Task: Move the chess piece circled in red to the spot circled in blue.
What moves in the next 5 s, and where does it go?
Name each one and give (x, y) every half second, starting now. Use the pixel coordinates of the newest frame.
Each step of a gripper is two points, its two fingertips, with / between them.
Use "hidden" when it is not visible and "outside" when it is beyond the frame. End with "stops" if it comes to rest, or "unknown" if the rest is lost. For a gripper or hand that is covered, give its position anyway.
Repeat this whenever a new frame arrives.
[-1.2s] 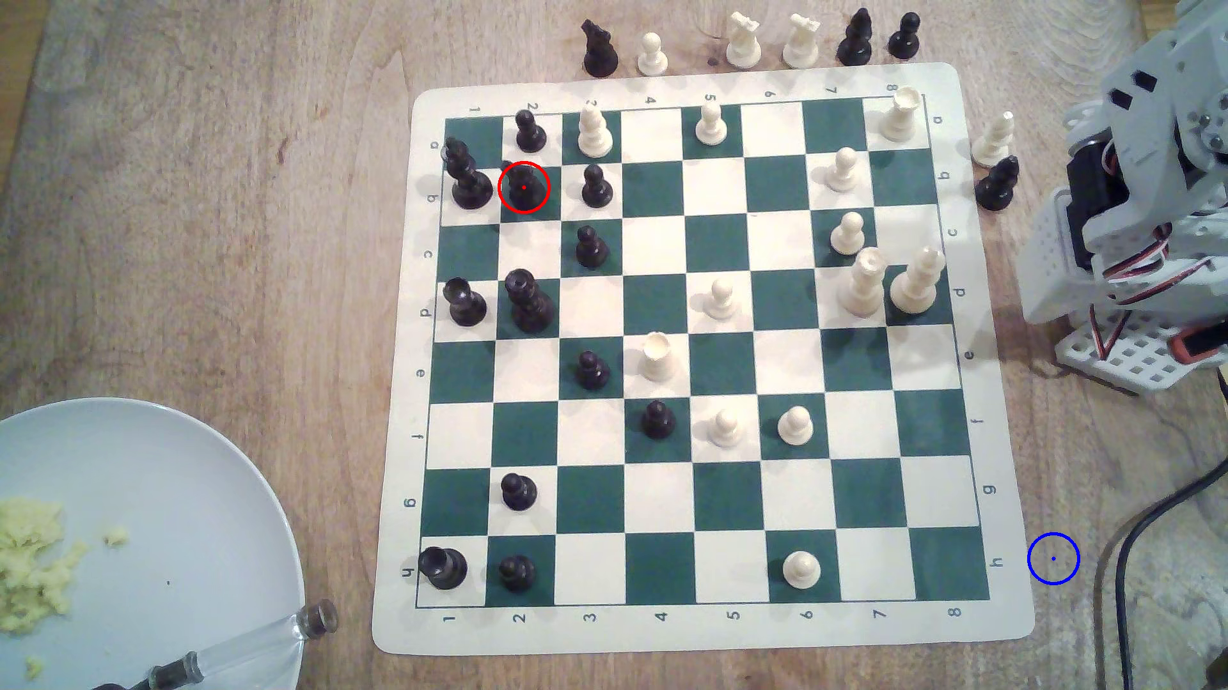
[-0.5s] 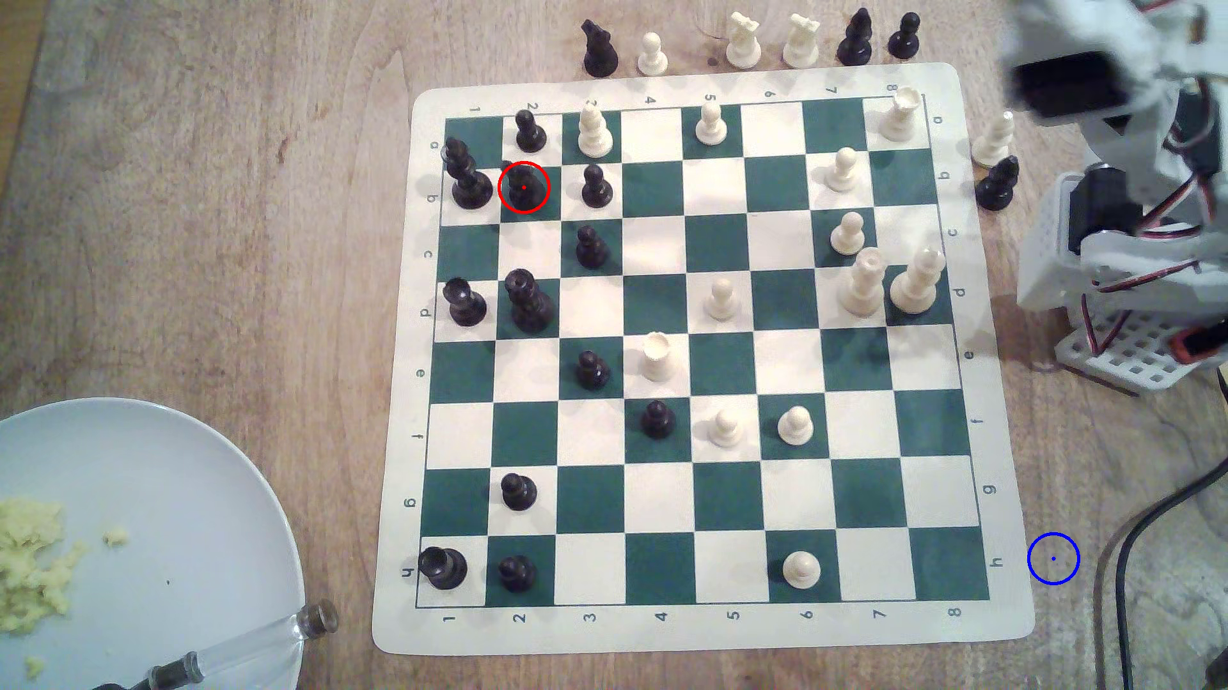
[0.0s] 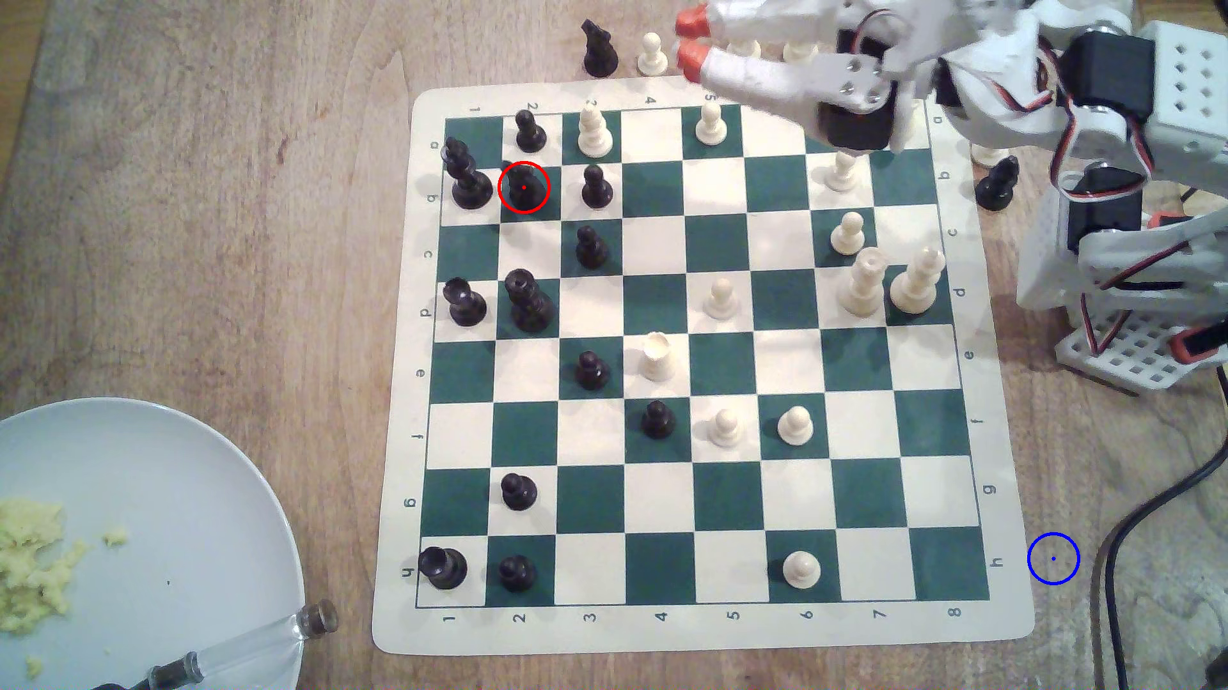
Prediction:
black chess piece: (522, 190) (522, 190) (522, 190) (522, 190) (522, 190) (522, 190) (522, 190) (522, 190) (522, 190) (533, 184) (551, 174)
gripper: (667, 72)/(668, 64) (586, 146)/(586, 145) (537, 167)/(540, 153) (525, 165)/(535, 133) (505, 173)/(515, 143) (504, 175)/(514, 145) (499, 188)/(508, 160) (502, 195)/(511, 170) (503, 195)/(506, 186) (495, 190)/(497, 185) (520, 171)/(522, 165)

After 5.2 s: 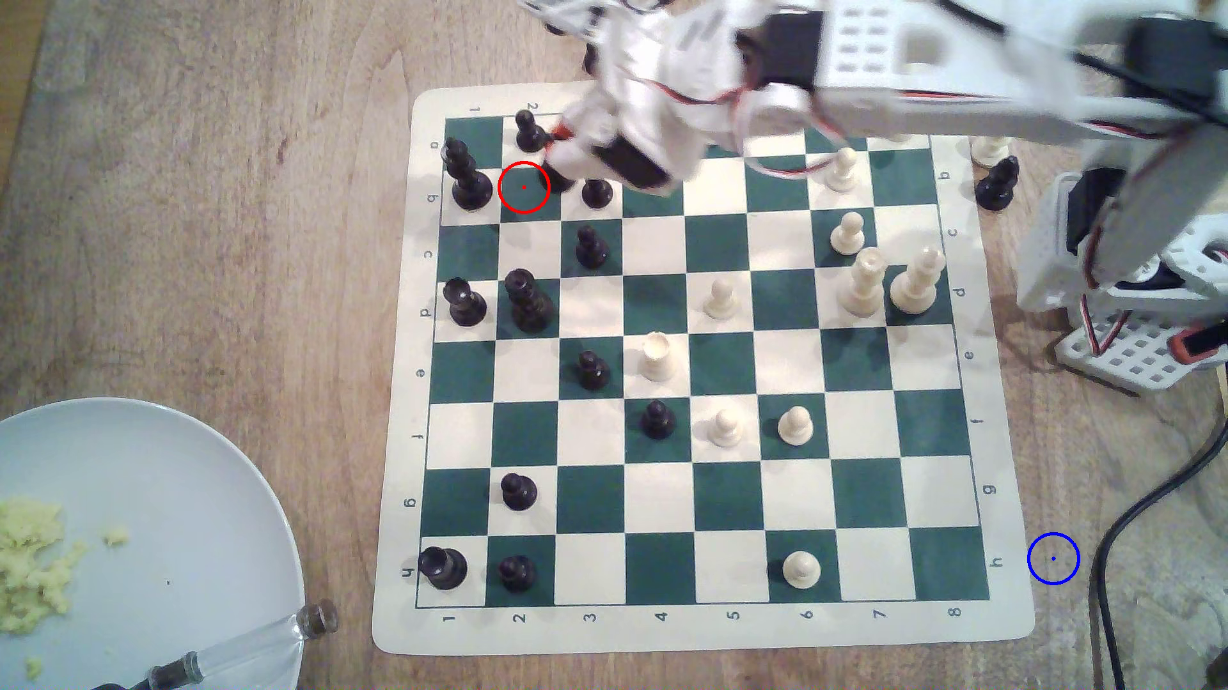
black chess piece: (558, 171) (716, 300) (873, 429) (984, 510) (1046, 549) (1071, 569) (1066, 566) stops
gripper: (541, 175)/(543, 168) (733, 322)/(730, 314) (916, 458)/(909, 452) (1025, 525)/(1017, 520) (1088, 560)/(1080, 557) (1133, 585)/(1124, 583) (1121, 573)/(1113, 571) (1107, 583)/(1099, 581) (1110, 579)/(1102, 577) (1110, 583)/(1102, 581) (1102, 581)/(1067, 574)

